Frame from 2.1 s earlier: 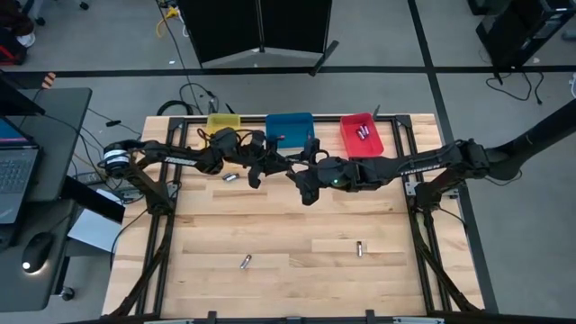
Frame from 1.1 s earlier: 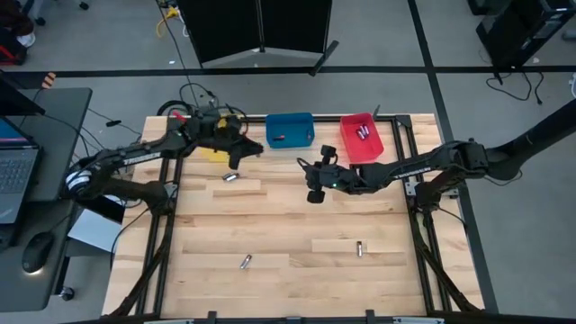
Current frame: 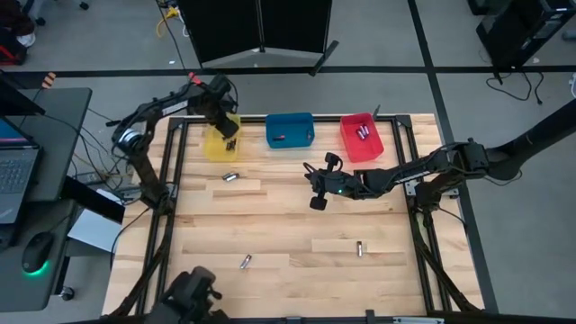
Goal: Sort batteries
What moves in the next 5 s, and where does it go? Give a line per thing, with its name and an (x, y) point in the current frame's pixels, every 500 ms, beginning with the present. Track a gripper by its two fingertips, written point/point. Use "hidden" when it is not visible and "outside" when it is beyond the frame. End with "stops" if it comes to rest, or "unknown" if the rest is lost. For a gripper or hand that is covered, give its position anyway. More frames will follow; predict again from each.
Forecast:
robot's left gripper: (222, 126)/(224, 128) (224, 129)/(225, 131) (224, 133)/(226, 134) (222, 131)/(227, 136) (223, 119)/(229, 125) (251, 131)/(255, 137) (247, 172)/(250, 178) (230, 175)/(234, 181) (237, 175)/(240, 181) (247, 204)/(248, 210) (244, 236)/(246, 242)
robot's right gripper: (305, 176)/(306, 175) (306, 176)/(306, 175) (306, 176)/(306, 176) (306, 177)/(307, 176) (305, 176)/(306, 175) (305, 183)/(305, 182) (305, 188)/(305, 187) (305, 186)/(306, 186) (306, 188)/(306, 187) (309, 202)/(310, 199) (310, 211)/(311, 208)

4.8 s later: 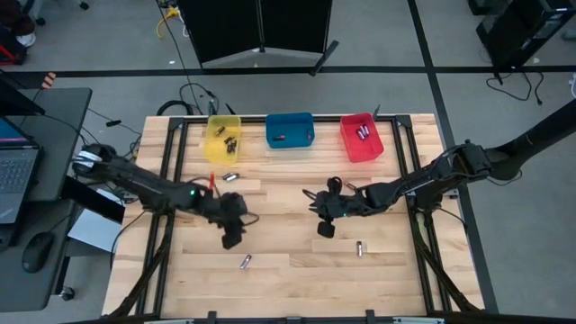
silver battery: (246, 262) hidden hidden hidden hidden (293, 219) (307, 207) (313, 202) hidden hidden hidden
robot's left gripper: (244, 224)/(245, 231) (244, 249)/(247, 256) (243, 260)/(248, 267) (244, 256)/(247, 263) (252, 246)/(253, 248) (280, 216)/(281, 218) (311, 209)/(311, 211) (313, 203)/(312, 205) (313, 196)/(312, 198) (312, 181)/(311, 185) (303, 155)/(302, 163)
robot's right gripper: (310, 209)/(310, 206) (311, 216)/(312, 212) (313, 221)/(313, 217) (313, 225)/(314, 222) (314, 225)/(315, 223) (325, 232)/(325, 231) (323, 219)/(323, 218) (313, 206)/(315, 198) (308, 201)/(309, 192) (306, 181)/(308, 178) (329, 136)/(331, 134)

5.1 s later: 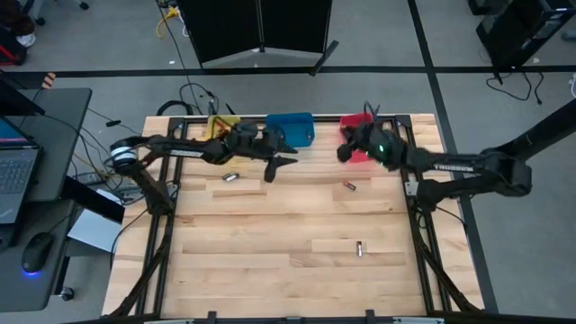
silver battery: (232, 177) (232, 177) (232, 177) hidden hidden hidden hidden hidden hidden (301, 160) (316, 157)
robot's left gripper: (298, 153)/(298, 161) (278, 155)/(278, 161) (277, 159)/(277, 159) (247, 168)/(248, 169) (232, 176)/(233, 178) (232, 174)/(235, 179) (234, 180)/(237, 184) (252, 184)/(253, 186) (280, 167)/(280, 169) (303, 159)/(302, 161) (316, 157)/(315, 160)
robot's right gripper: (339, 129)/(342, 127) (351, 130)/(354, 129) (351, 135)/(354, 134) (352, 133)/(362, 128) (347, 133)/(354, 128) (347, 133)/(353, 128) (346, 134)/(352, 129) (334, 151)/(338, 145) (316, 160)/(317, 154) (310, 162)/(310, 152) (310, 161)/(310, 152)

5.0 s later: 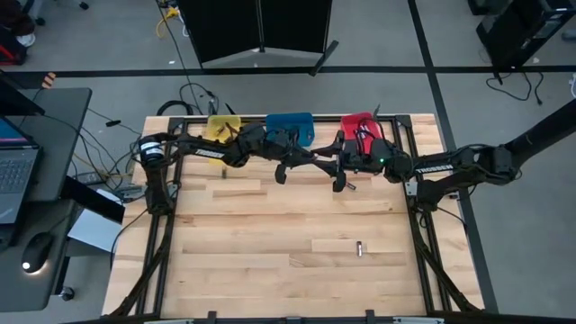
silver battery: (316, 157) (316, 157) (308, 142) hidden hidden hidden hidden hidden (362, 133) stops
black and orange battery: (350, 186) (350, 186) (350, 186) (350, 186) (350, 186) (350, 186) (350, 186) (350, 186) (350, 186) (349, 186) (337, 181)
robot's left gripper: (316, 157)/(315, 160) (316, 157)/(316, 159) (316, 148)/(314, 158) (310, 144)/(309, 154) (293, 146)/(293, 155) (280, 146)/(281, 155) stops
robot's right gripper: (310, 161)/(310, 152) (310, 157)/(310, 153) (308, 145)/(308, 142) (338, 122)/(341, 119) (354, 131)/(356, 129) (355, 137)/(358, 136) (356, 131)/(365, 126) (345, 163)/(345, 163) (347, 189)/(351, 181) (349, 191)/(353, 185) (339, 185)/(341, 182)

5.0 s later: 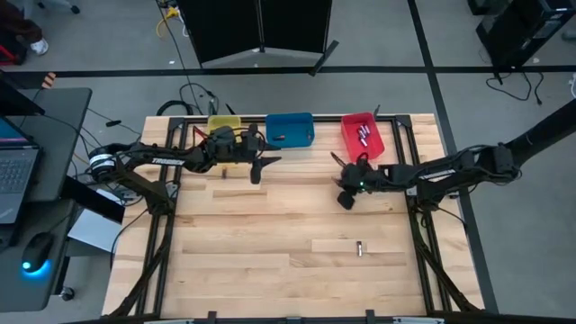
black and orange battery: (337, 181) hidden hidden hidden hidden hidden hidden (303, 125) stops
robot's left gripper: (281, 149)/(282, 158) (281, 140)/(283, 149) (281, 140)/(282, 149) (281, 140)/(282, 149) (281, 140)/(282, 149) (282, 145)/(283, 154) (276, 160)/(277, 163) (247, 178)/(248, 178) (231, 178)/(237, 180) (219, 175)/(228, 178) (218, 172)/(228, 174)
robot's right gripper: (339, 185)/(341, 182) (309, 145)/(311, 143) (299, 130)/(300, 128) (298, 136)/(299, 134) (297, 136)/(301, 131) (291, 125)/(291, 124) (295, 142)/(295, 142) (302, 146)/(302, 146) stops

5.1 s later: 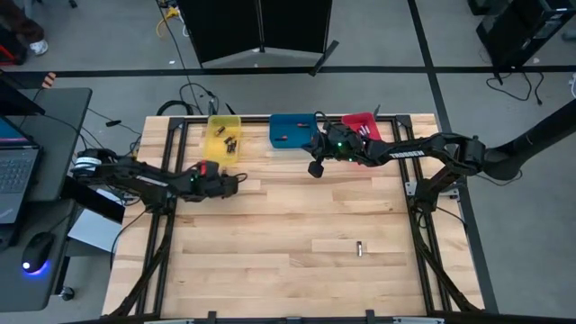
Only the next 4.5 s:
robot's left gripper: (219, 173)/(228, 175) (221, 175)/(224, 176) (241, 182)/(243, 183) (231, 148)/(233, 150) (225, 138)/(227, 139) (224, 135)/(226, 137) (223, 138)/(225, 140) (221, 139)/(225, 142) (222, 132)/(226, 135) (224, 131)/(229, 135)
robot's right gripper: (301, 147)/(301, 147) (301, 147)/(301, 147) (301, 148)/(301, 147) (299, 156)/(299, 155) (297, 163)/(297, 163) (297, 163)/(297, 163) (297, 163)/(297, 163) (297, 163)/(297, 163) (296, 163)/(296, 161) (296, 163)/(298, 158)

